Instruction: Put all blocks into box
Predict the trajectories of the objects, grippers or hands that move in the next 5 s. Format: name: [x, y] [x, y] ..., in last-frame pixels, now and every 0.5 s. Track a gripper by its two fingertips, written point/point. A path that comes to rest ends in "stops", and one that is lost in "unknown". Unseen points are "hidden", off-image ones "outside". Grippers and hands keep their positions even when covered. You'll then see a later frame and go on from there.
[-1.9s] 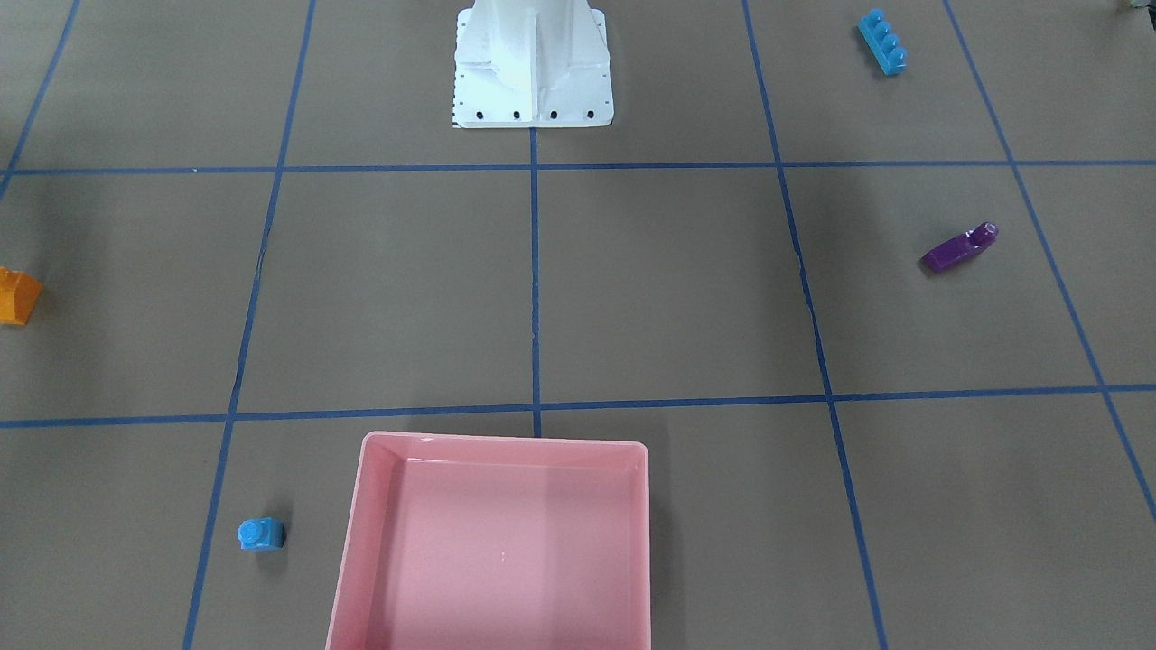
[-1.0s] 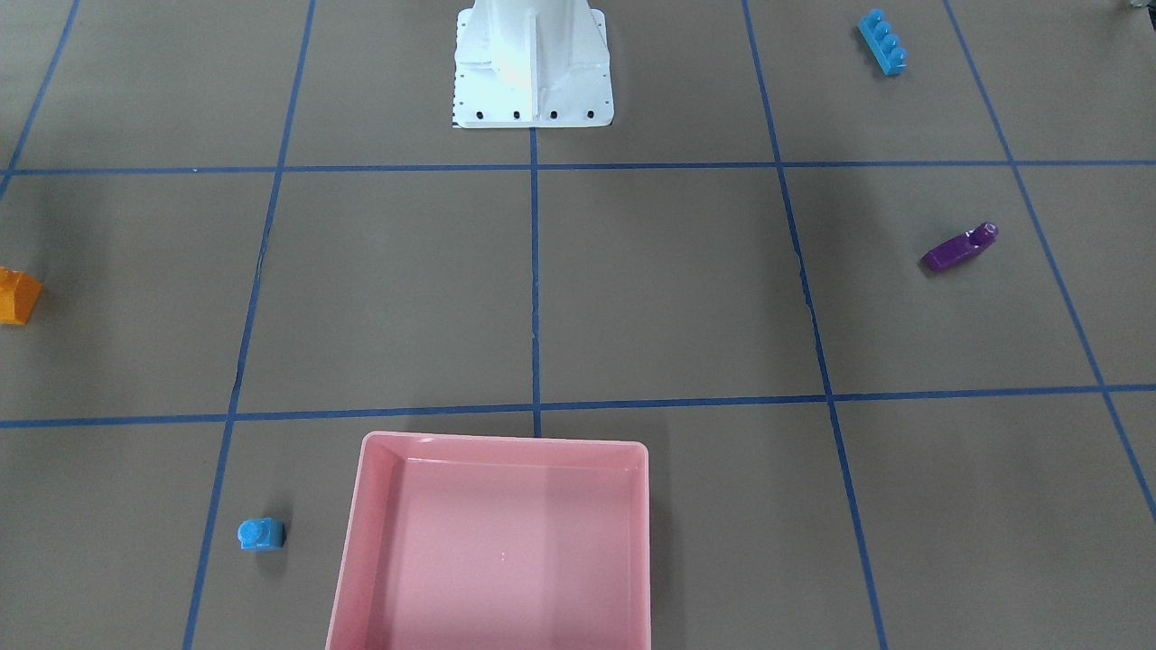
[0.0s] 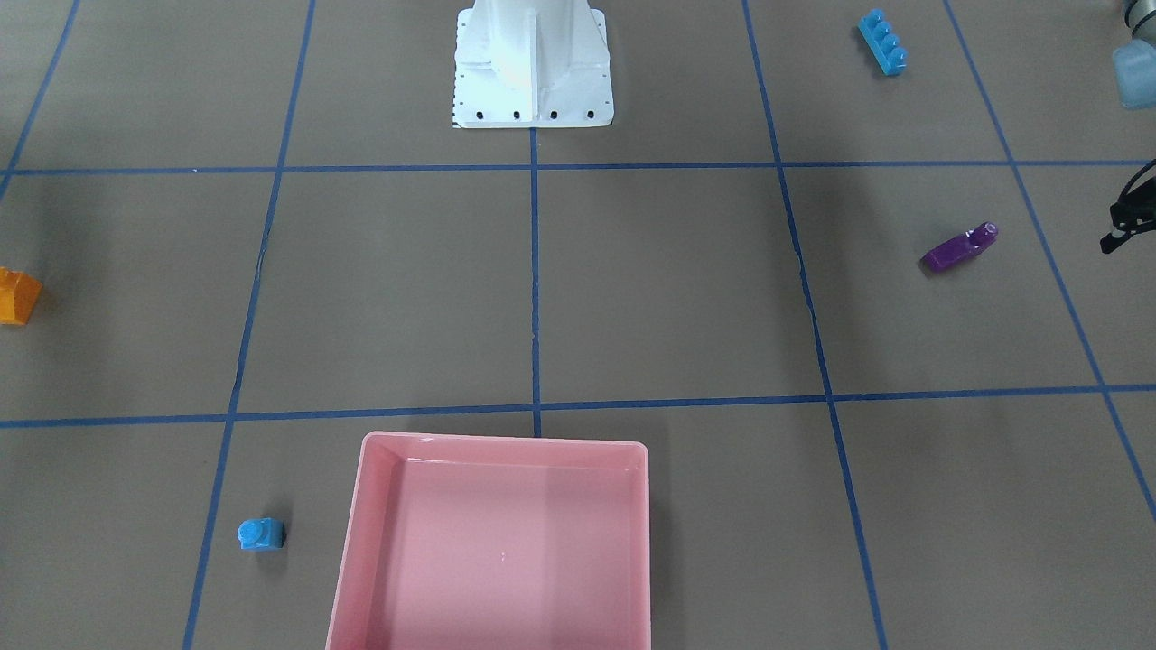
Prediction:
purple curved block: [959, 247] [959, 247] [959, 247] [959, 247] [960, 250] [961, 254] [962, 258] [921, 277] [769, 332] [631, 403] [553, 508]
robot's left gripper: outside/[1109, 250] [1110, 271]/[1043, 241] [1062, 275]/[1007, 233] [1019, 263]/[976, 219] [1006, 260]/[966, 217] [1001, 266]/[964, 225] [982, 258]/[967, 242] [940, 267]/[921, 253] [807, 318]/[783, 307] [636, 360]/[609, 354] [579, 426]/[549, 421]
robot's right gripper: outside outside outside outside outside outside outside outside outside outside [23, 327]/outside

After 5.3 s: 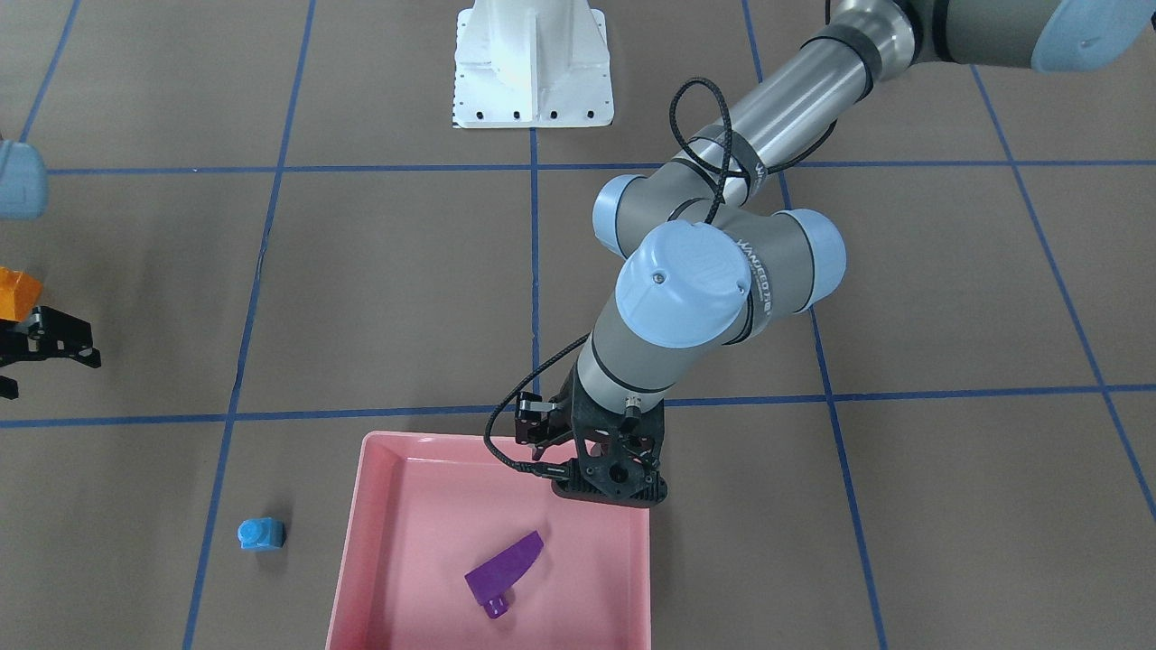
small blue block: [260, 534] [260, 534] [260, 534] [260, 534] [260, 534] [260, 534] [306, 523] [361, 510] [398, 505] [405, 515] [408, 520]
robot's left gripper: [583, 460]/[545, 454] [599, 451]/[515, 439] [685, 400]/[608, 386] [717, 388]/[644, 375] [718, 387]/[646, 374] [719, 388]/[646, 374] [747, 385]/[676, 372] [815, 351]/[747, 333] [841, 317]/[774, 303] [861, 275]/[793, 268] [886, 240]/[820, 236]
robot's right gripper: [93, 360]/[17, 389] [185, 423]/[111, 443] [256, 491]/[177, 499] [291, 532]/[211, 535] [297, 546]/[227, 547] [276, 547]/[247, 547] [269, 523]/[235, 520] [402, 504]/[370, 499] [449, 534]/[401, 526] [401, 509]/[321, 497] [167, 450]/[96, 439]

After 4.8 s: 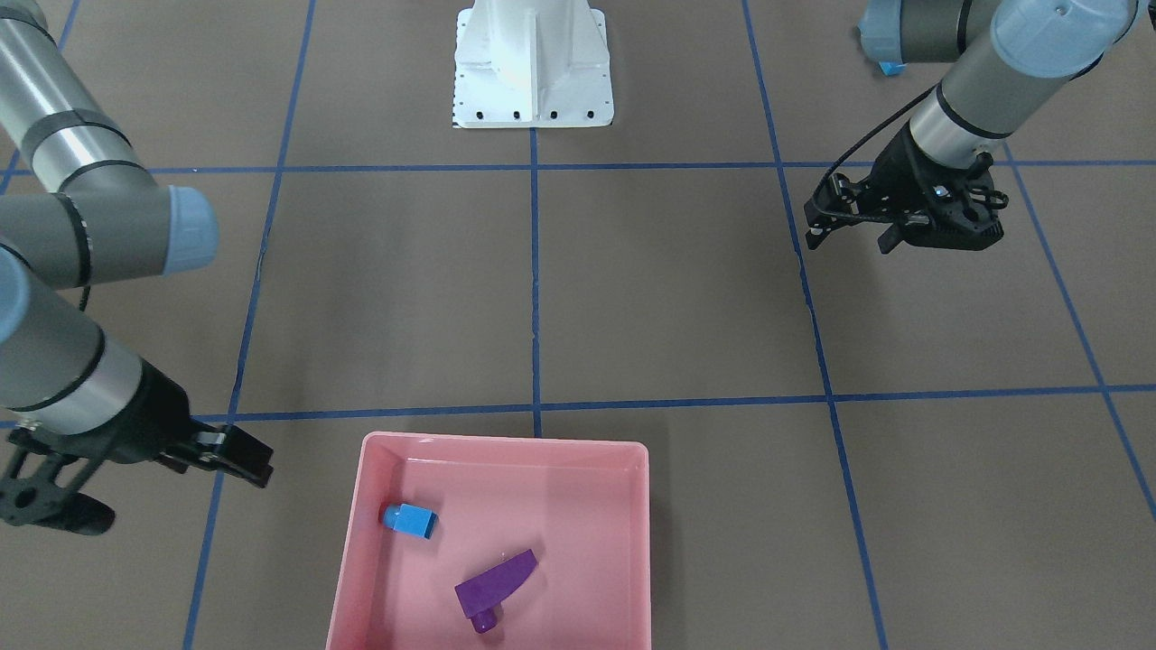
orange block: hidden hidden hidden [21, 299] [44, 310] [66, 321] [190, 376] [312, 433] [407, 483] [455, 507] [464, 508]
robot's left gripper: [877, 252]/[810, 247] [888, 235]/[822, 232] [889, 230]/[824, 229] [892, 228]/[827, 227] [895, 219]/[832, 221] [895, 177]/[834, 179] [903, 169]/[842, 169] [952, 154]/[892, 154] [989, 125]/[931, 125] [977, 108]/[922, 112] [934, 101]/[881, 110]
robot's right gripper: [278, 482]/[205, 470] [70, 393]/outside [11, 317]/outside [34, 306]/outside [57, 303]/outside [73, 323]/[48, 322] [185, 385]/[155, 380] [339, 465]/[308, 457] [439, 516]/[409, 508] [477, 511]/[442, 503] [499, 517]/[423, 499]

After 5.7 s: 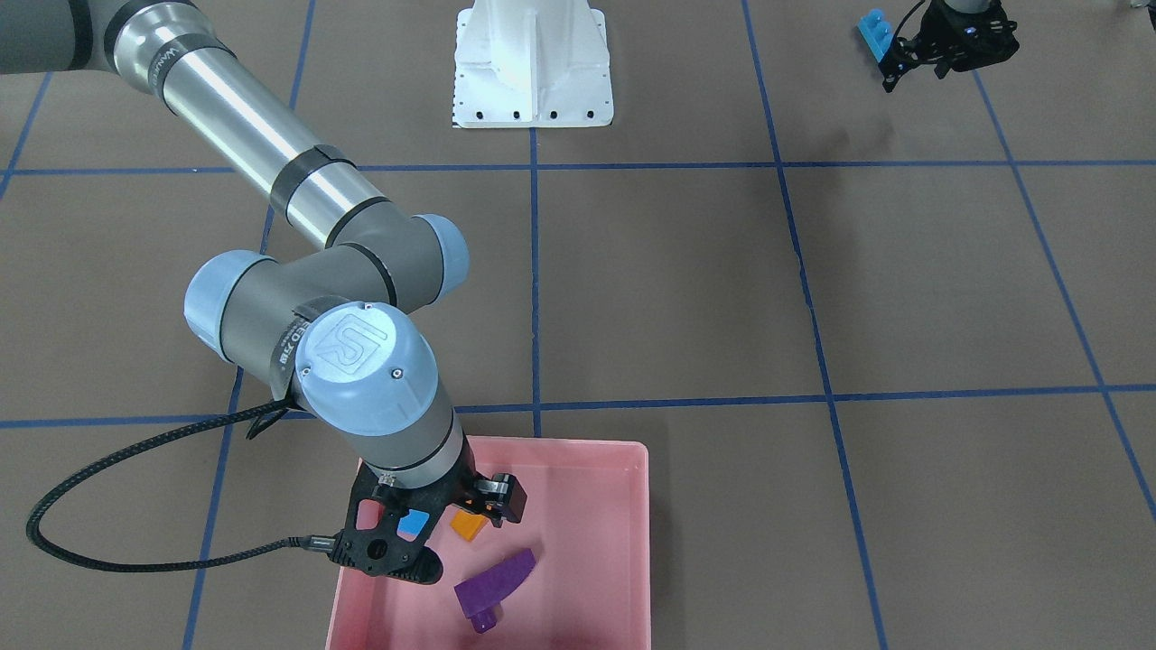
long blue block: [881, 42] [881, 42] [881, 42] [877, 42] [866, 44] [834, 45] [801, 46] [765, 76] [726, 144] [704, 261] [666, 363]
robot's left gripper: [934, 80]/[886, 92] [914, 58]/[868, 71] [911, 54]/[867, 67] [892, 59]/[875, 64] [884, 55]/[869, 59] [861, 38]/[847, 43] [815, 59]/[802, 61] [777, 96]/[763, 98] [751, 153]/[735, 155] [752, 253]/[734, 258] [696, 399]/[675, 413]
robot's right gripper: [499, 521]/[421, 504] [461, 545]/[376, 525] [341, 515]/[253, 493] [155, 439]/[61, 428] [88, 403]/outside [33, 330]/outside outside outside outside outside outside

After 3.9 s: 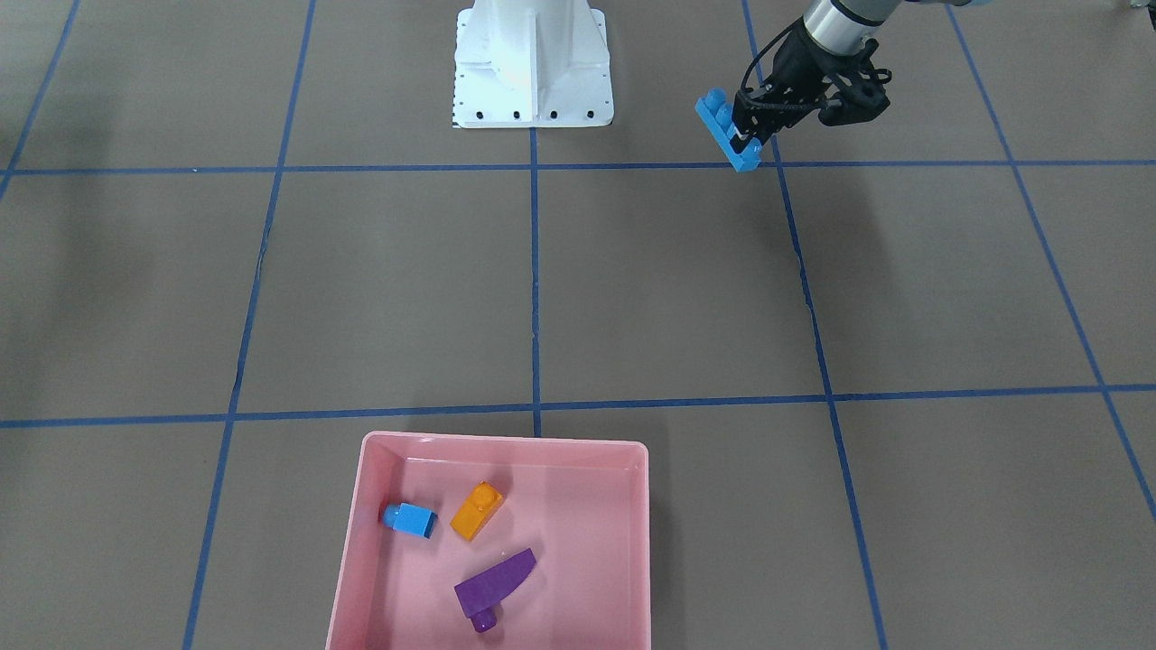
long blue block: [728, 132] [706, 249] [672, 354] [617, 440] [563, 525] [551, 542] [556, 533] [564, 524] stops
robot's left gripper: [751, 147]/[736, 149] [754, 239]/[736, 244] [704, 386]/[683, 400] [634, 499]/[616, 521] [600, 542]/[584, 564] [589, 558]/[572, 580] [590, 541]/[540, 602] [583, 532]/[525, 599] [577, 523]/[518, 590] [572, 514]/[511, 581] [569, 511]/[508, 578]

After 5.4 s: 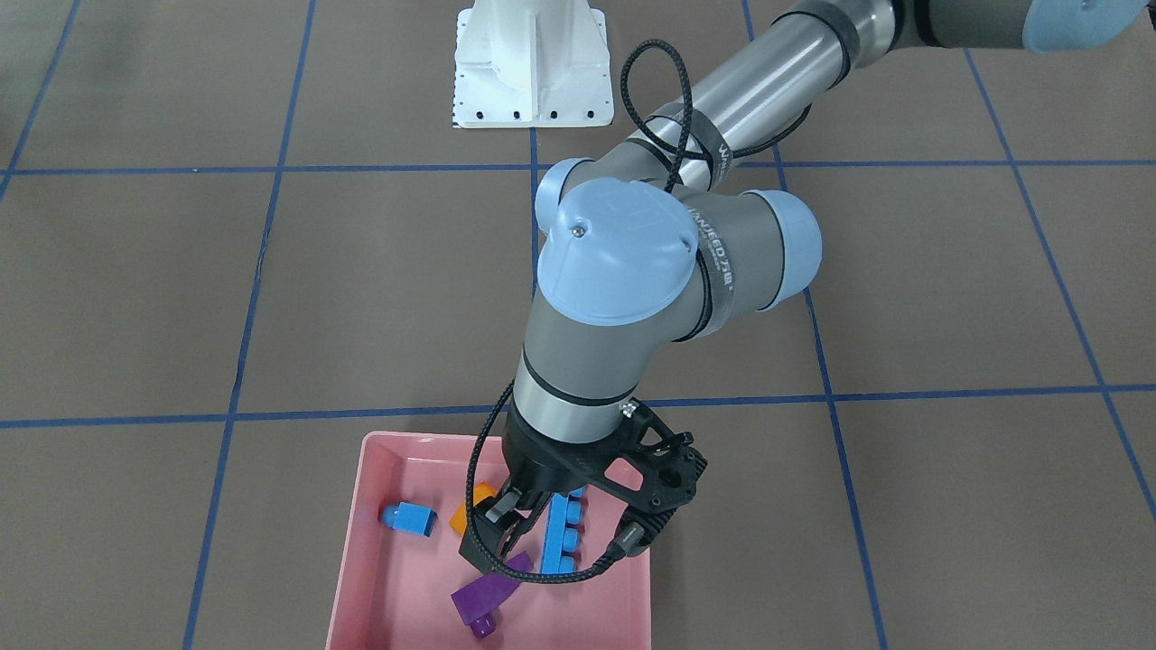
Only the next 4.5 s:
orange block: [477, 511] [477, 511] [477, 511] [477, 511] [477, 511] [477, 511] [477, 511] [477, 511] [482, 507] [497, 497]
green block: hidden hidden hidden hidden [0, 161] [43, 232] [92, 310] [271, 421] [399, 514] [443, 574]
robot's left gripper: [557, 496]/[494, 563] [553, 489]/[489, 557] [553, 489]/[488, 556] [560, 494]/[493, 563] [635, 496]/[567, 556] [825, 460]/[753, 486] [846, 428]/[771, 446] [838, 422]/[763, 437] [845, 416]/[769, 429] [899, 384]/[824, 387]
robot's right gripper: outside outside outside outside [3, 178]/outside [45, 264]/[24, 265] [156, 329]/[129, 329] [336, 423]/[306, 419] [425, 512]/[395, 507] [446, 517]/[374, 507]

